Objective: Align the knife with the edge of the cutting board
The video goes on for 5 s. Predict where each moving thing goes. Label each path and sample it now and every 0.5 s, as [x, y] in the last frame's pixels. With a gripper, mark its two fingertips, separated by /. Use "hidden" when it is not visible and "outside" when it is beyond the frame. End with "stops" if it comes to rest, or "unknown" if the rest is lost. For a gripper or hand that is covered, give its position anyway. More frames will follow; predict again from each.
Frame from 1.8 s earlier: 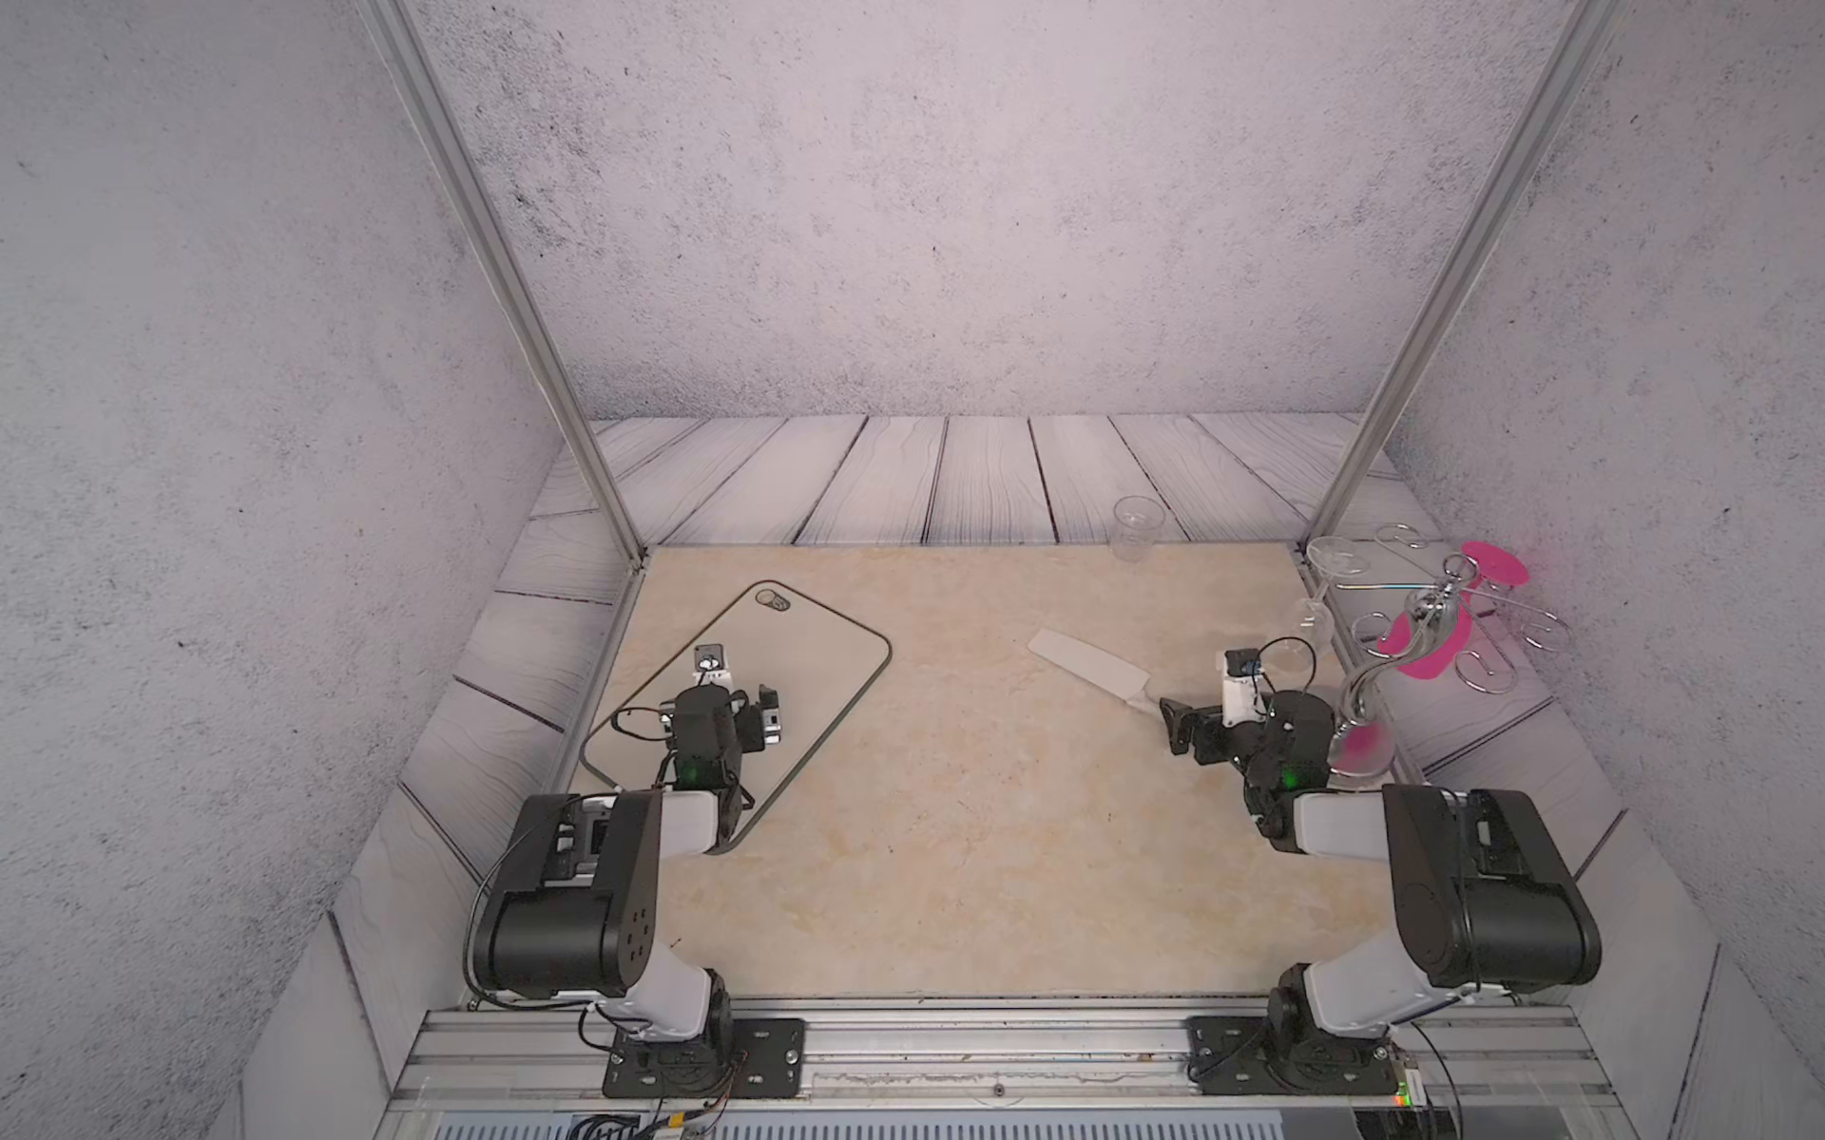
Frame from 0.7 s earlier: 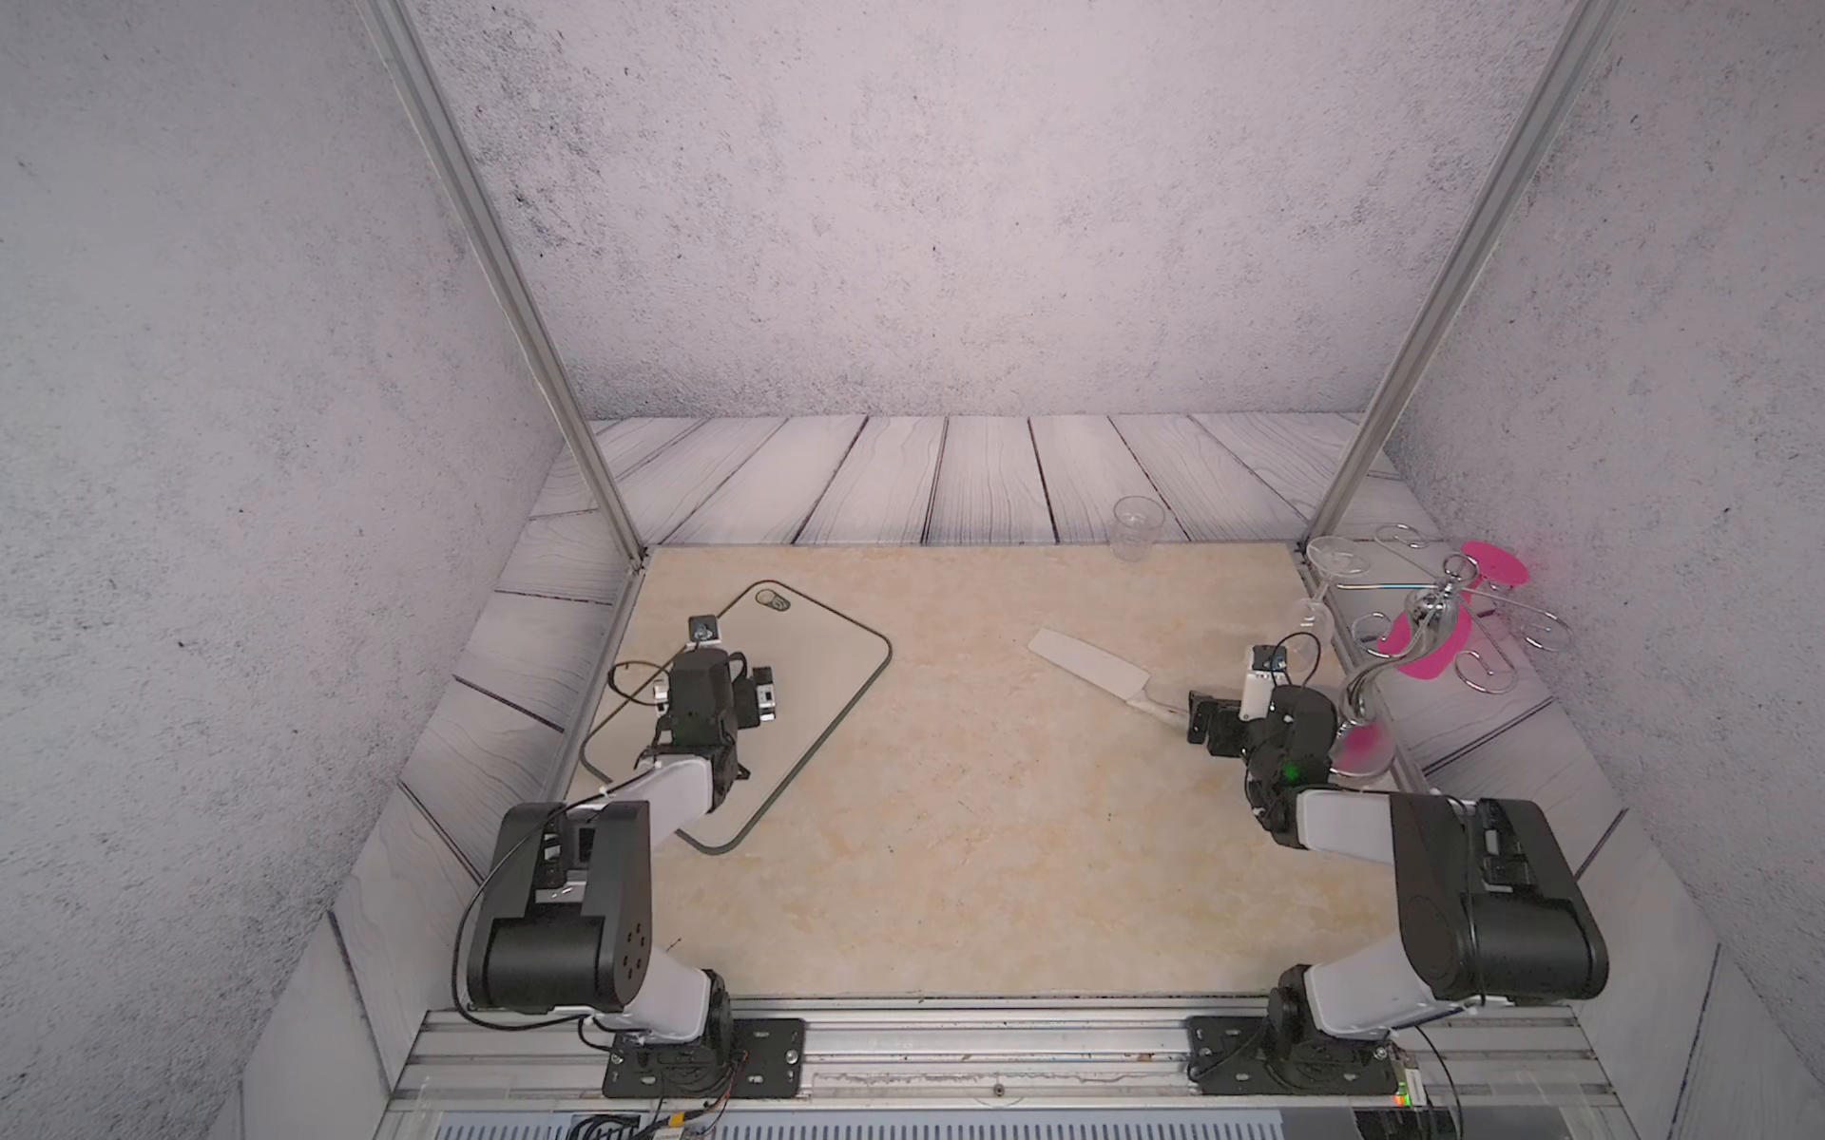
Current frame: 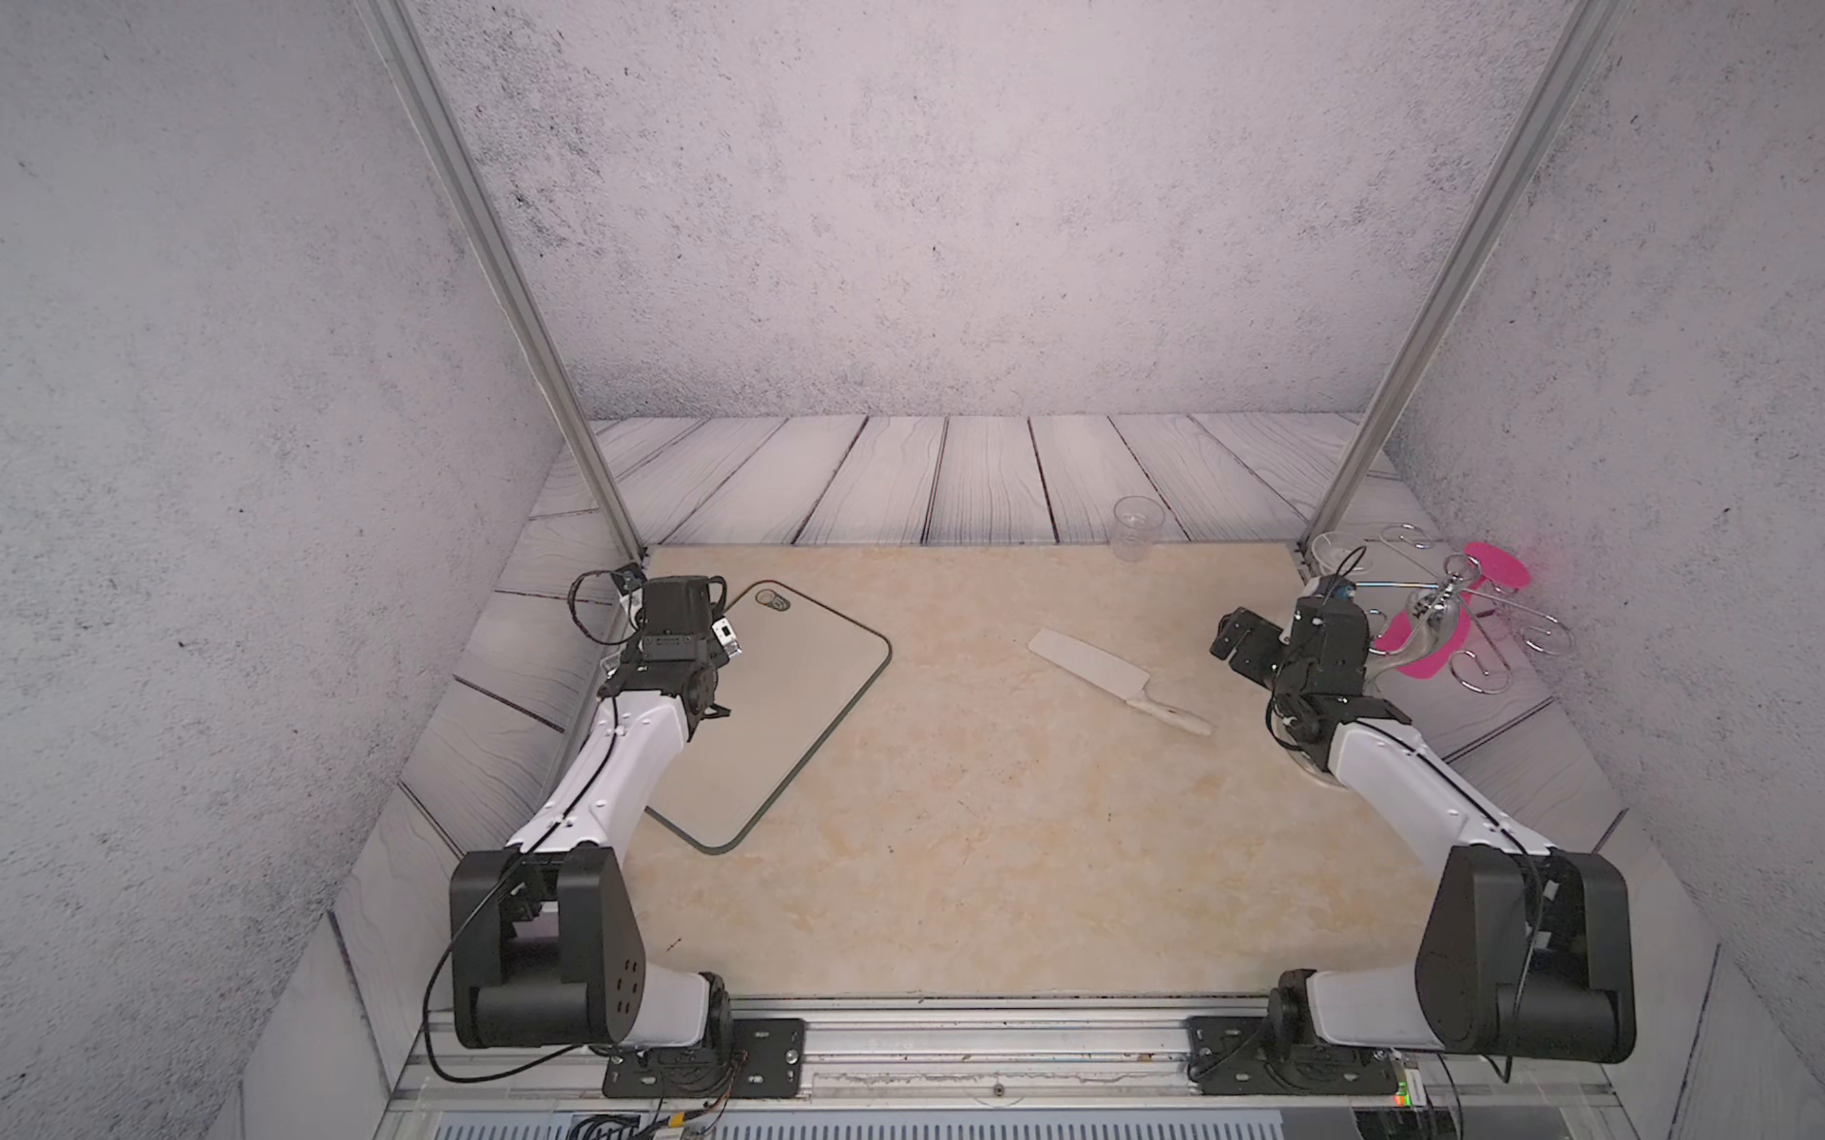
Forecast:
beige cutting board with dark rim: [741, 707] [741, 707] [741, 707] [744, 707] [749, 707] [750, 707] [751, 707] [752, 707] [778, 705] [819, 702] [827, 701]
robot's left gripper: [630, 664]/[700, 627] [638, 757]/[703, 709] [669, 831]/[732, 781] [702, 851]/[760, 802] [757, 859]/[817, 812] [798, 783]/[867, 754] [755, 792]/[825, 771] [754, 813]/[823, 790] [849, 792]/[916, 772] [873, 727]/[939, 709] [695, 754]/[757, 717]
robot's right gripper: [1227, 622]/[1290, 657] [1166, 641]/[1229, 667] [1115, 649]/[1180, 667] [1101, 658]/[1168, 671] [1076, 662]/[1143, 670] [1065, 680]/[1132, 685] [1069, 692]/[1137, 696] [1073, 707]/[1143, 709] [1086, 706]/[1159, 710] [1089, 708]/[1161, 711] [999, 730]/[1065, 719]

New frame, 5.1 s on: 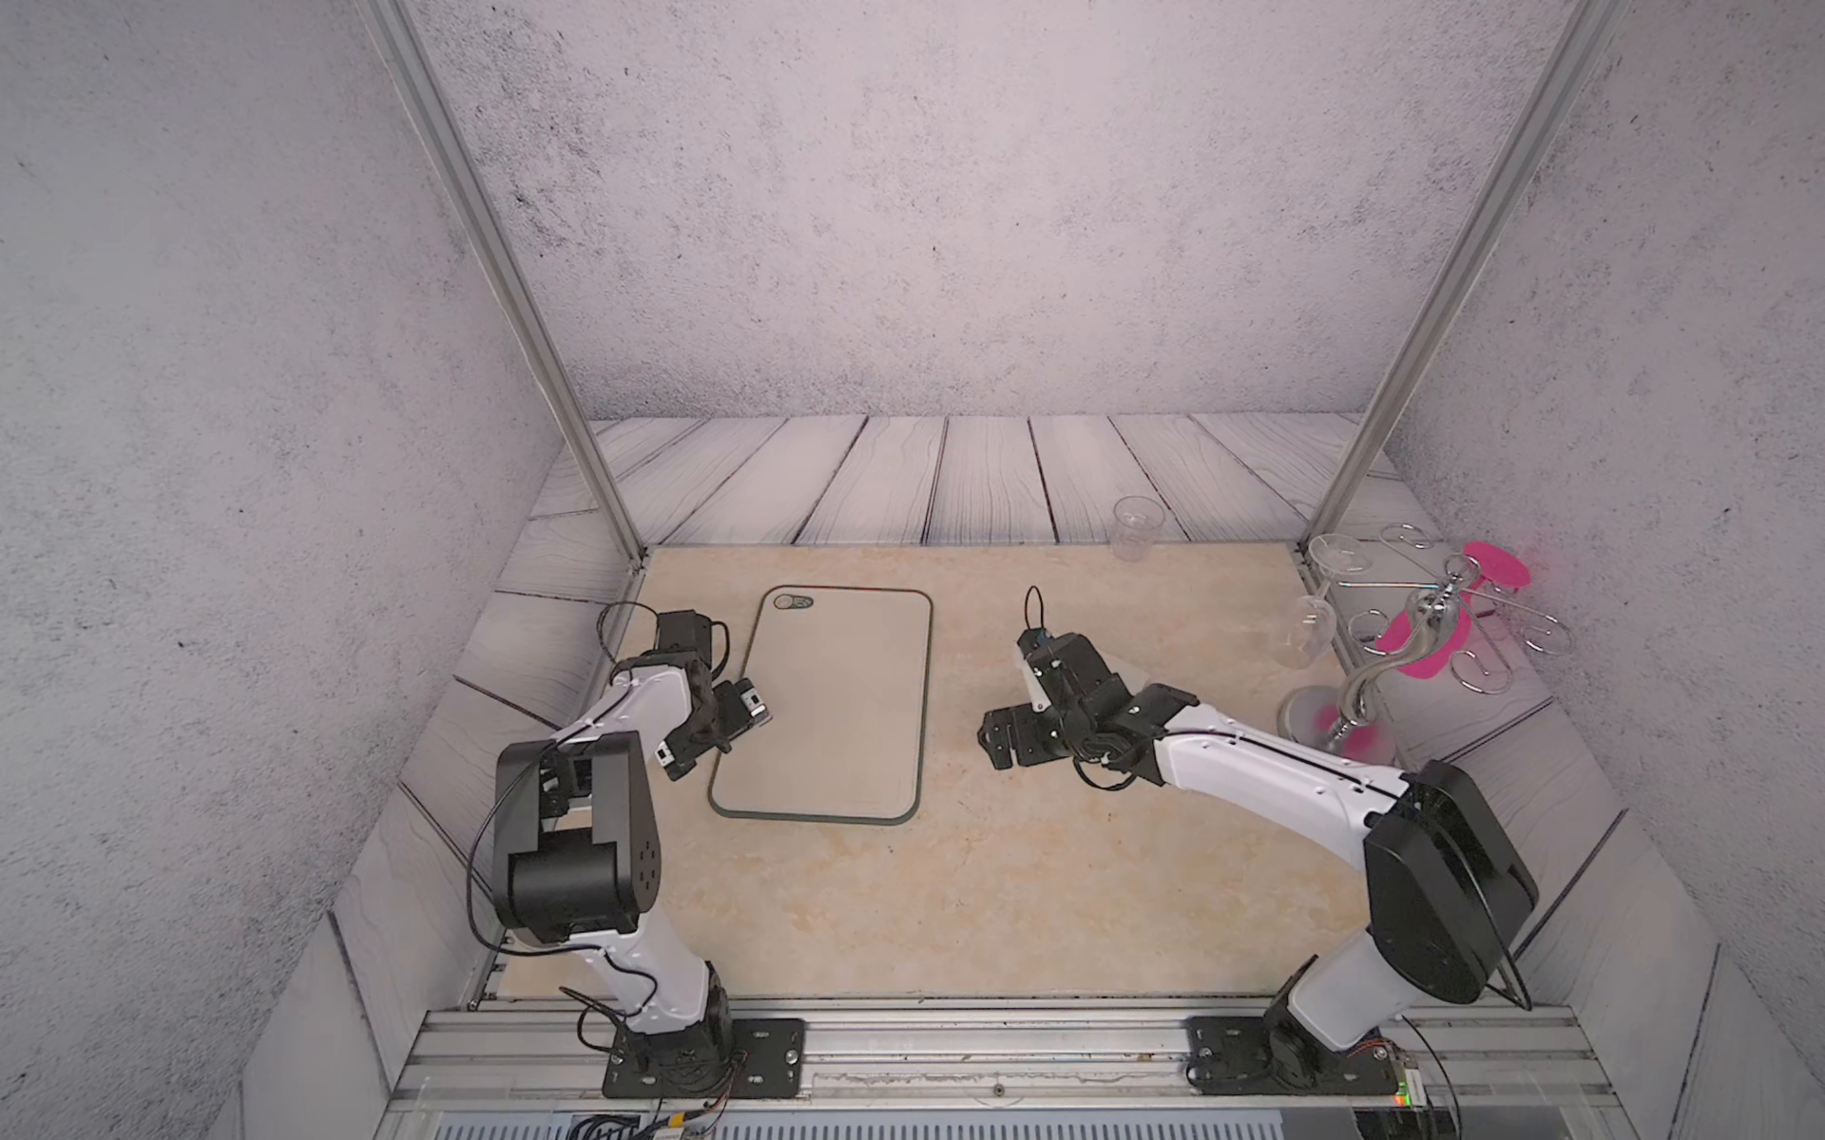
beige cutting board with dark rim: [827, 701] [856, 698] [909, 689] [930, 673] [930, 673] [928, 673] [928, 676] [927, 687] [915, 735] [915, 758] [924, 744]
robot's left gripper: [696, 760]/[757, 722] [750, 783]/[812, 749] [869, 787]/[933, 766] [849, 730]/[913, 712] [815, 644]/[871, 620] [819, 602]/[872, 582] [816, 614]/[868, 593] [810, 642]/[863, 620] [785, 736]/[843, 705] [791, 780]/[851, 746] [805, 792]/[866, 758]
robot's right gripper: [985, 735]/[1049, 722] [992, 736]/[1059, 722] [1022, 738]/[1092, 725] [993, 742]/[1059, 730] [941, 761]/[1002, 741] [927, 783]/[985, 758] [929, 776]/[987, 749] [941, 779]/[999, 751] [987, 766]/[1053, 748] [1009, 782]/[1075, 783] [1006, 733]/[1068, 739]

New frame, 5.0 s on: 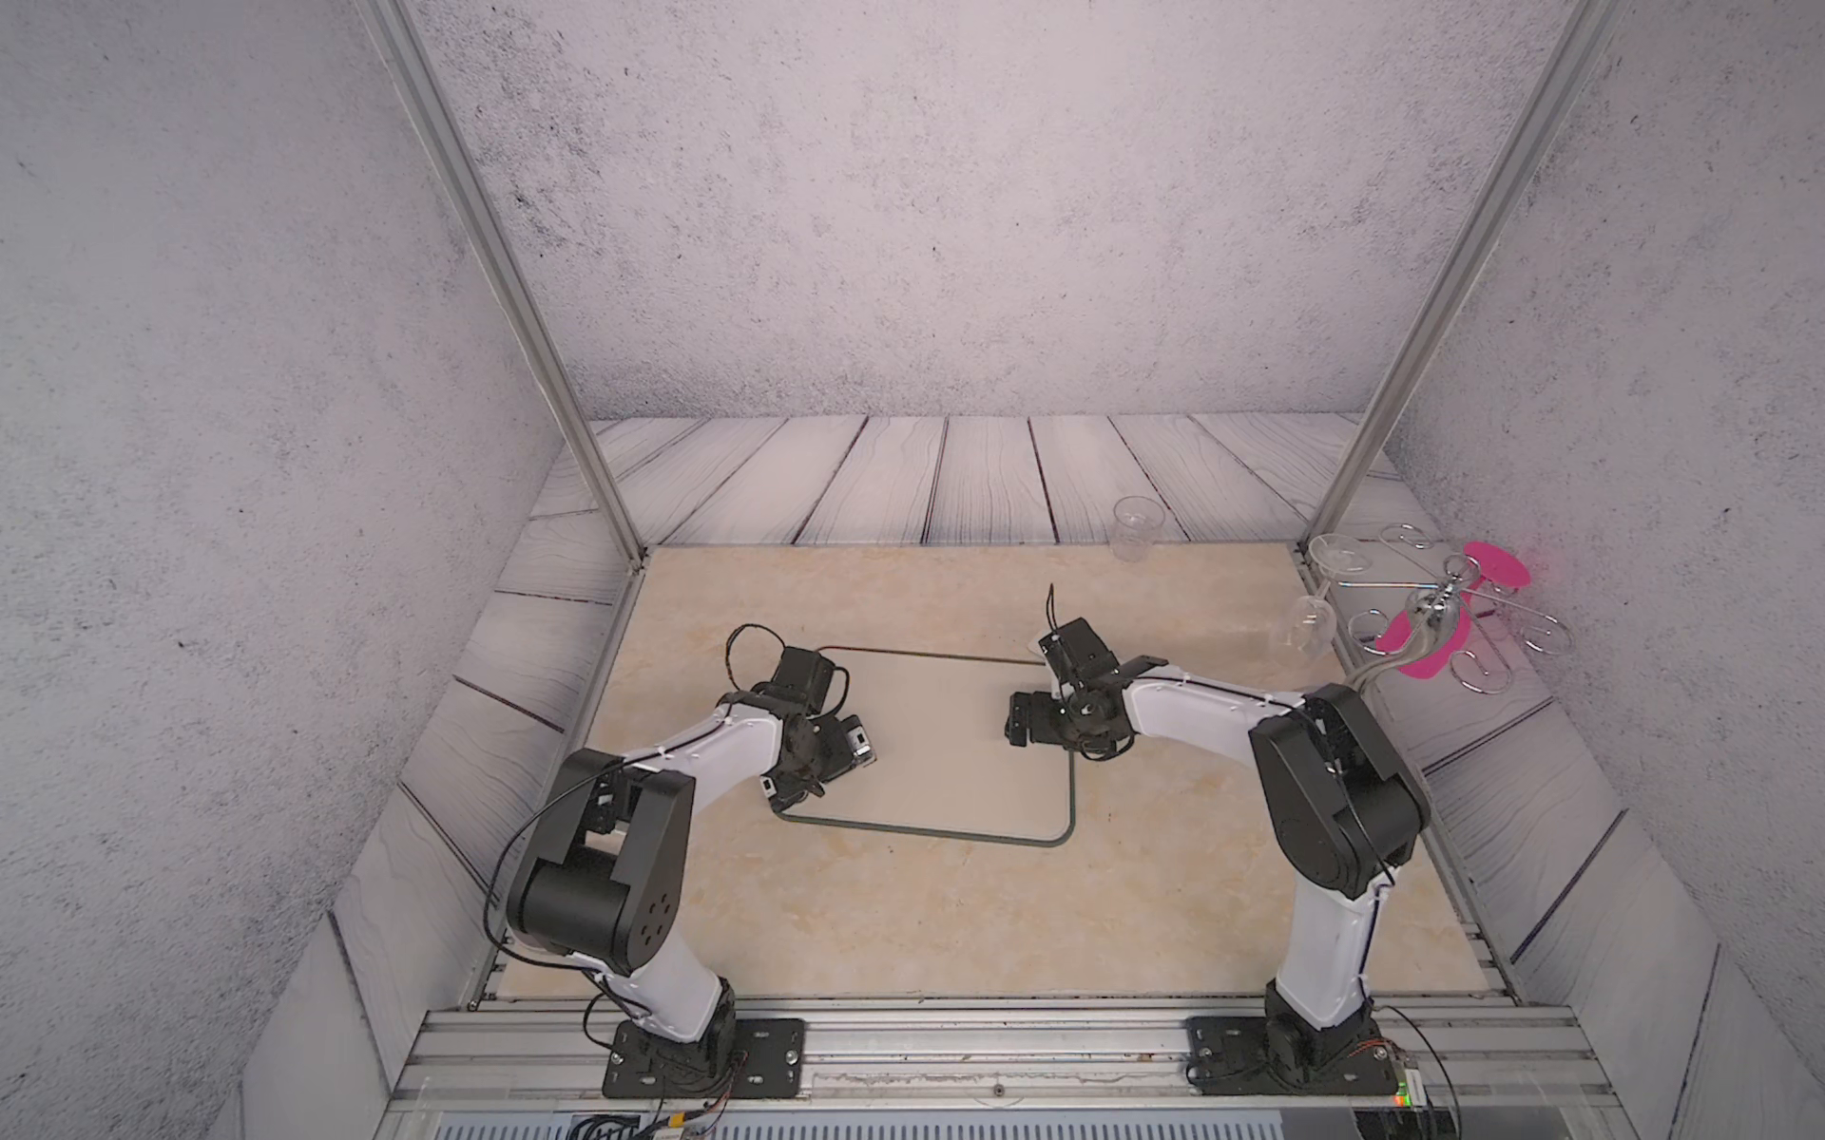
robot's left gripper: [805, 792]/[866, 758] [806, 792]/[868, 759] [805, 780]/[868, 748] [795, 714]/[861, 688] stops
robot's right gripper: [1006, 733]/[1068, 739] [1000, 715]/[1061, 721] [1002, 713]/[1063, 719] [1068, 659]/[1133, 668] [1123, 681]/[1186, 700] [1105, 713]/[1159, 725] [1074, 748]/[1124, 749] [1077, 734]/[1112, 733] [1092, 732]/[1107, 733] stops

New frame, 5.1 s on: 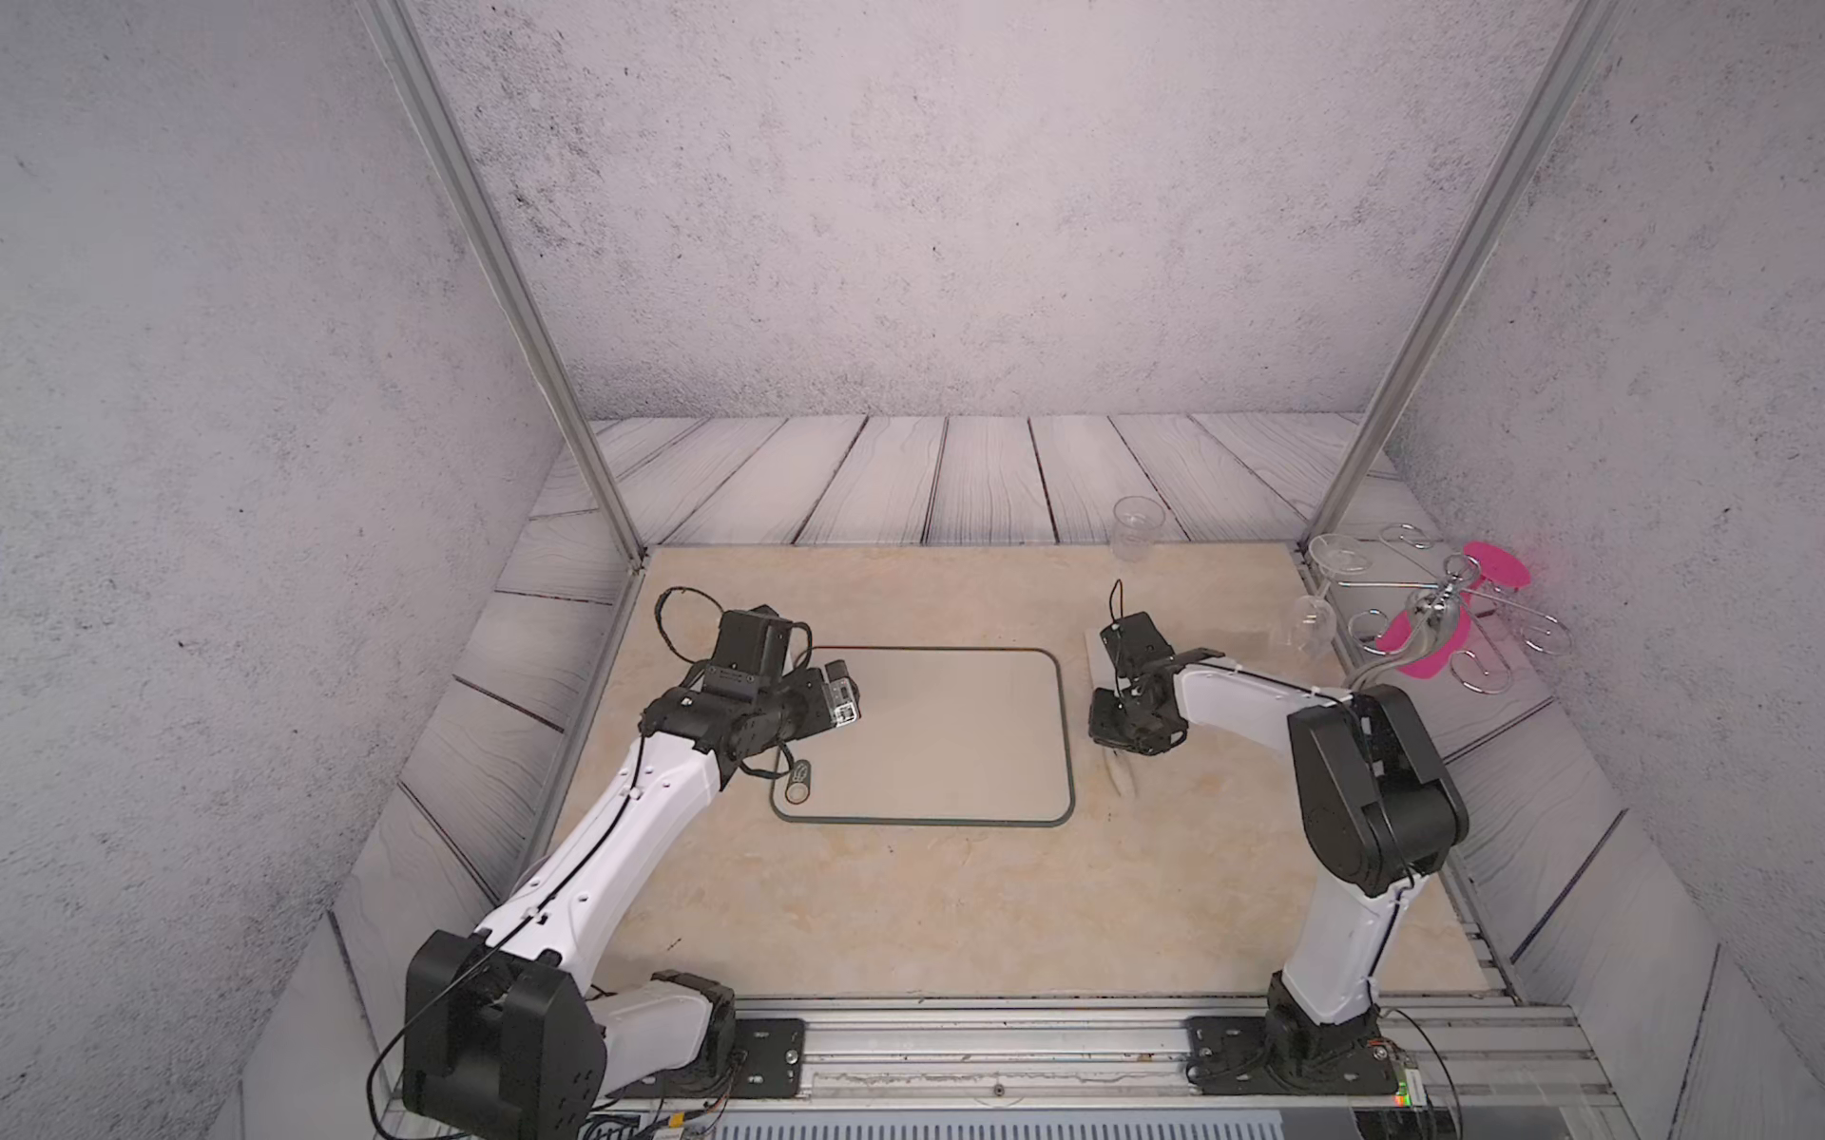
white knife: [1109, 710] [1106, 721] [1069, 744] [1044, 756] stops
robot's left gripper: [786, 715]/[855, 691] [788, 724]/[857, 700] [781, 732]/[850, 705] [778, 755]/[849, 727] stops
robot's right gripper: [1101, 737]/[1114, 739] [1102, 750]/[1114, 752] [1057, 777]/[1068, 780] [1030, 792]/[1041, 795] [1014, 796]/[1024, 799] [1012, 796]/[1022, 799] [1014, 795]/[1025, 797] [1015, 794]/[1027, 797] [1011, 794]/[1043, 802] [1017, 793]/[1041, 800] [1009, 789]/[1056, 801]

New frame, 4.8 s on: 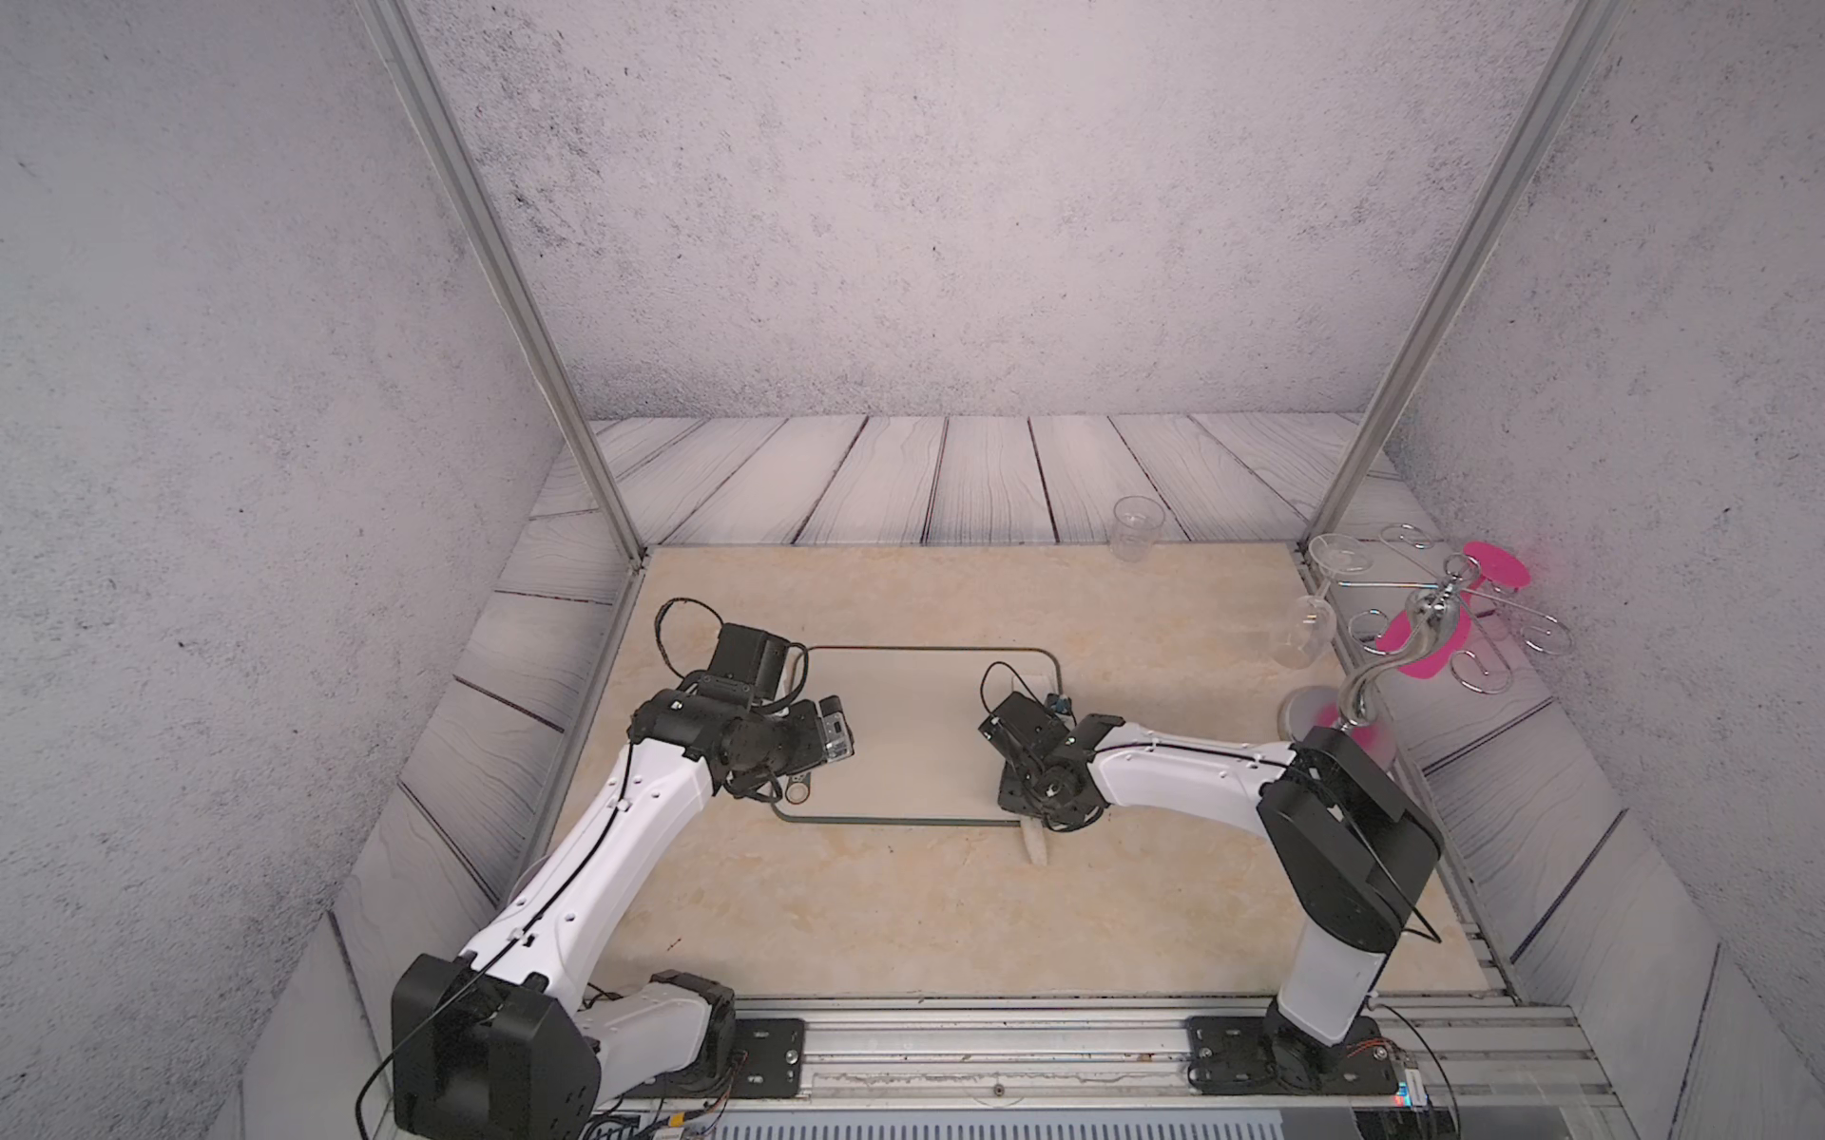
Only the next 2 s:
robot's left gripper: [778, 766]/[849, 738] [765, 749]/[838, 722] [704, 696]/[783, 673] [652, 725]/[724, 705] [677, 696]/[749, 686]
robot's right gripper: [1015, 792]/[1046, 800] [1022, 752]/[1093, 767] [1137, 700]/[1216, 710] [1208, 688]/[1286, 701] [1207, 687]/[1284, 697]

